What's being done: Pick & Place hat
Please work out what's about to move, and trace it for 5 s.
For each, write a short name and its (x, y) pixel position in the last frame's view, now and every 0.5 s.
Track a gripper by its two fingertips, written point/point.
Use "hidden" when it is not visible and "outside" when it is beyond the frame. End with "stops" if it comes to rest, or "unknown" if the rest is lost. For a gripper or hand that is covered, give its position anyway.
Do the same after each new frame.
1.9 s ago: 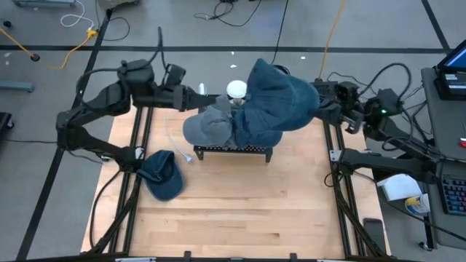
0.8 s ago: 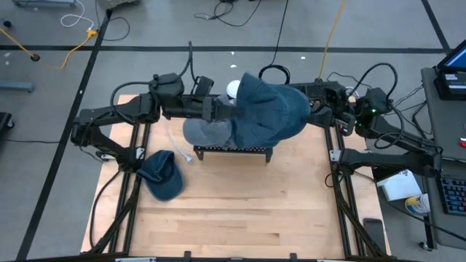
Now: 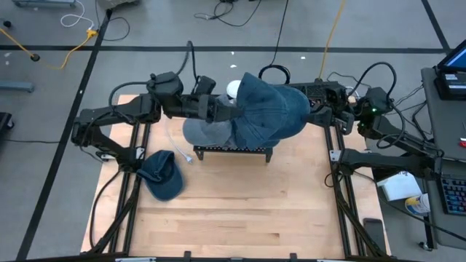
blue baseball cap: (270, 110) (260, 124) (208, 102) (230, 101) (258, 98) (273, 111) (267, 119) (265, 123) (264, 122) (259, 122) (256, 122)
robot's left gripper: (244, 113)/(243, 113) (232, 103)/(231, 103) (213, 85)/(212, 85) (229, 82)/(229, 82) (259, 74)/(259, 74) (277, 89)/(277, 89) (272, 100)/(272, 100) (262, 111)/(263, 111) (247, 112)/(247, 112) (235, 115)/(235, 115) (232, 114)/(233, 115)
robot's right gripper: (302, 117)/(302, 117) (306, 131)/(302, 130) (304, 137)/(302, 136) (313, 130)/(310, 129) (331, 125)/(327, 123) (332, 125)/(328, 123) (331, 125)/(327, 123) (331, 125)/(327, 123) (332, 126)/(328, 125) (323, 129)/(319, 127) (316, 130)/(313, 128)

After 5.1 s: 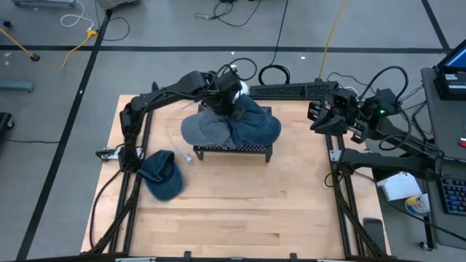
blue baseball cap: (162, 175) (162, 175) (162, 175) (162, 175) (162, 175) (162, 175) (162, 175) (162, 175) (162, 175) (162, 175) (166, 183)
robot's left gripper: (231, 114)/(234, 115) (227, 110)/(238, 114) (225, 103)/(236, 106) (208, 113)/(218, 116) (187, 148)/(196, 156) (176, 185)/(168, 203) (159, 208)/(144, 224) (158, 198)/(144, 211) (162, 194)/(151, 205) (162, 184)/(152, 194) (160, 191)/(160, 191)
robot's right gripper: (316, 130)/(312, 128) (316, 132)/(313, 130) (316, 132)/(313, 130) (312, 129)/(308, 127) (308, 129)/(305, 127) (305, 125)/(302, 123) (304, 124)/(301, 122) (300, 119)/(297, 118) (293, 119)/(291, 118) stops

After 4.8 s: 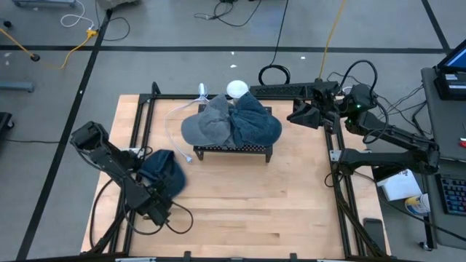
blue baseball cap: (163, 174) (170, 196) (167, 233) (189, 219) (207, 207) (215, 202) (218, 202) (221, 202) (228, 202) (252, 189) (272, 171)
robot's left gripper: (158, 188)/(155, 191) (166, 205)/(165, 205) (174, 233)/(174, 233) (203, 214)/(203, 214) (214, 187)/(214, 187) (225, 179)/(225, 179) (224, 182)/(224, 182) (227, 181)/(227, 181) (233, 176)/(233, 176) (241, 163)/(238, 165) (235, 141)/(233, 150)
robot's right gripper: (291, 119)/(288, 118) (293, 119)/(290, 118) (305, 134)/(293, 128) (311, 146)/(293, 138) (280, 154)/(267, 145) (258, 181)/(247, 169) (259, 187)/(249, 177) (260, 195)/(250, 184) (257, 190)/(257, 190) (287, 183)/(287, 182) (300, 161)/(300, 161)

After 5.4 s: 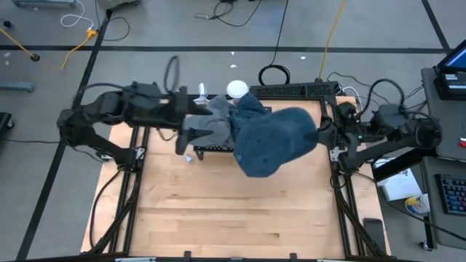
blue baseball cap: (272, 141) (271, 119) (266, 109) (263, 111) (263, 114) (239, 118) (235, 115) (252, 114) (264, 117) (263, 119) (260, 120)
robot's left gripper: (215, 114)/(215, 132) (213, 109)/(212, 125) (221, 109)/(221, 121) (231, 112)/(233, 121) (232, 116)/(232, 117) (224, 102)/(224, 102) (226, 86)/(226, 86) (257, 87)/(257, 87) (274, 93)/(274, 93) (269, 99)/(269, 99) (253, 100)/(253, 100)
robot's right gripper: (304, 138)/(304, 138) (304, 121)/(304, 121) (302, 113)/(302, 113) (298, 115)/(298, 115) (298, 117)/(298, 115) (307, 148)/(303, 144) (326, 159)/(320, 155) (335, 156)/(328, 152) stops

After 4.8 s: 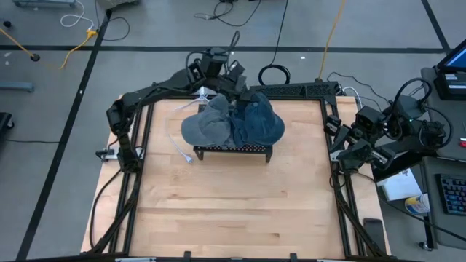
robot's left gripper: (260, 101)/(260, 101) (245, 106)/(245, 106) (237, 109)/(237, 109) (239, 105)/(242, 106) (233, 99)/(241, 99) (215, 103)/(221, 107) (182, 117)/(186, 129) (185, 136)/(185, 150) (188, 143)/(189, 154) (187, 143)/(187, 155) (185, 145)/(185, 156)
robot's right gripper: (336, 157)/(329, 153) (332, 158)/(326, 154) (328, 160)/(322, 155) (331, 164)/(324, 159) (331, 164)/(324, 159) (314, 153)/(309, 147) (296, 163)/(293, 158) (288, 174)/(285, 169) (290, 173)/(288, 169) (290, 171)/(288, 166) (293, 169)/(291, 165)

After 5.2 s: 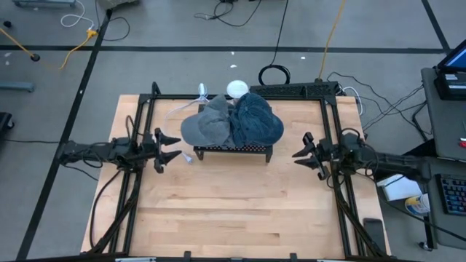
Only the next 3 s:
robot's right gripper: (293, 164)/(291, 160) (291, 149)/(291, 145) stops

